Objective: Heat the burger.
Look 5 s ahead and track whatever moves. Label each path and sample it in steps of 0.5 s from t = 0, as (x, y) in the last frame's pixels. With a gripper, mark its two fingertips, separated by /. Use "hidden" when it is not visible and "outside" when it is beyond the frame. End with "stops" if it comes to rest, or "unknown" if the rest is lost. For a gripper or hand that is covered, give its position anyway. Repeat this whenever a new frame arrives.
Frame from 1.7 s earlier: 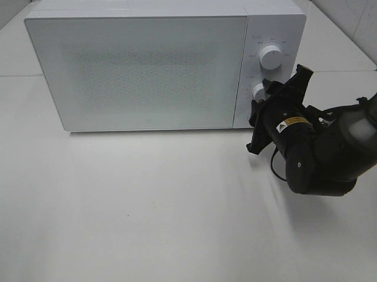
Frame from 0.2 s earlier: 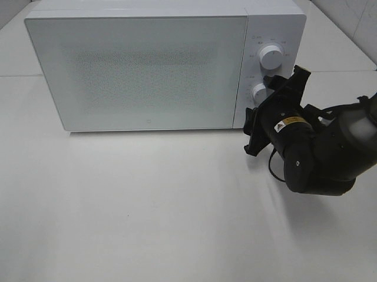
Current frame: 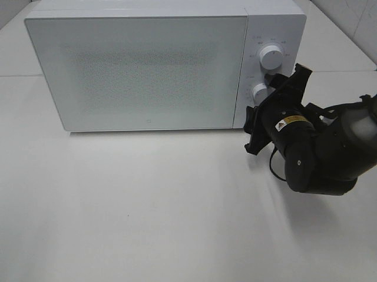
black gripper: (268, 77)/(250, 109) (269, 84)/(252, 119) (266, 68)/(260, 108) (246, 81)/(259, 93) (247, 119)/(266, 99) (313, 138)/(325, 110) outside outside outside outside outside

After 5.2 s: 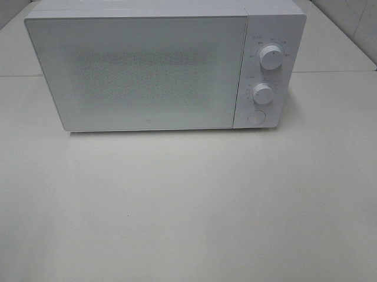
black gripper: outside outside outside outside (361, 130)/(366, 119) (334, 136)/(345, 120) (307, 132)/(315, 116) (289, 126)/(292, 115) (270, 124)/(271, 117) (259, 120)/(259, 115) (253, 119)/(253, 115)

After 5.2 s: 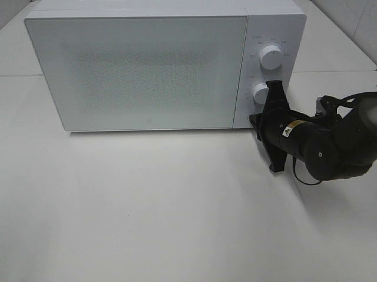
white microwave door: (142, 73) (142, 73) (142, 73) (142, 73) (142, 74) (131, 97) (108, 121) (90, 133) stops
black gripper: (250, 120)/(251, 116) (250, 119)/(251, 115) (250, 119)/(251, 115) (249, 119)/(250, 115) (249, 119)/(250, 115) (249, 119)/(250, 115) (249, 119)/(250, 115) (252, 119)/(252, 115) (253, 119)/(253, 115) (260, 124)/(260, 119) (258, 149)/(257, 141)

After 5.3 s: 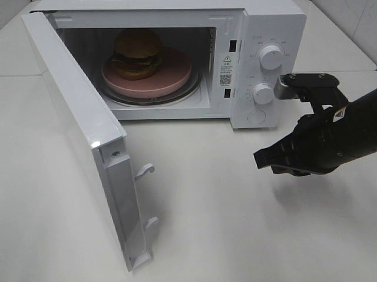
black gripper: (257, 164)/(255, 155) (251, 186)/(248, 179) (252, 189)/(247, 184) (213, 168)/(209, 164) (180, 150)/(176, 147) (167, 140)/(163, 137) (154, 129)/(150, 126) (147, 123)/(142, 121) (145, 123)/(140, 121) (142, 118)/(137, 115) (145, 116)/(140, 113)

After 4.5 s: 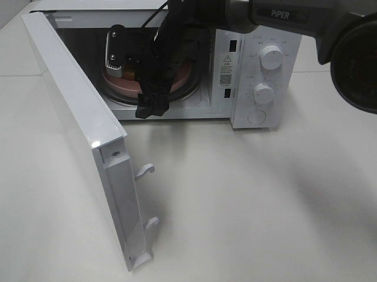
pink plate: (147, 72) (147, 72) (147, 72) (147, 72) (147, 72) (147, 72) (147, 73) (148, 75) (153, 78) (160, 80) (162, 78)
burger: (137, 54) (137, 54) (137, 54) (137, 54) (137, 54) (137, 54) (138, 55) (139, 57) (144, 60) (151, 63) (153, 60)
black gripper: (142, 118)/(137, 115) (145, 116)/(140, 113) (145, 112)/(140, 106) (145, 109)/(140, 100) (146, 107)/(142, 96) (147, 105)/(145, 92) (148, 101)/(147, 92) (150, 101)/(149, 95) (157, 104)/(156, 98) (166, 106)/(165, 100) (170, 104)/(169, 98)

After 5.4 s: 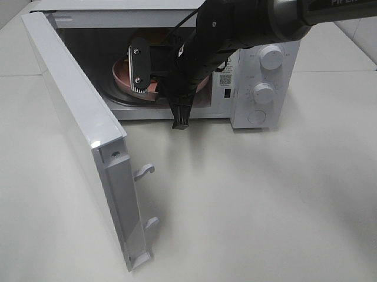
pink plate: (161, 75) (158, 73) (158, 78) (157, 84) (154, 82) (158, 75) (166, 77) (185, 93) (206, 109) (227, 122) (254, 122)
burger: (152, 55) (147, 54) (146, 58) (143, 63) (138, 58) (142, 49) (147, 50) (165, 65) (187, 78) (210, 88) (238, 88)
black gripper: (171, 100)/(170, 93) (172, 100)/(171, 93) (178, 105)/(176, 98) (181, 114)/(180, 106) (181, 115)/(180, 106) (187, 111)/(186, 101) (196, 116)/(195, 105) (214, 137)/(212, 124) (227, 157)/(225, 142) (241, 172)/(238, 154) (264, 168)/(261, 150)

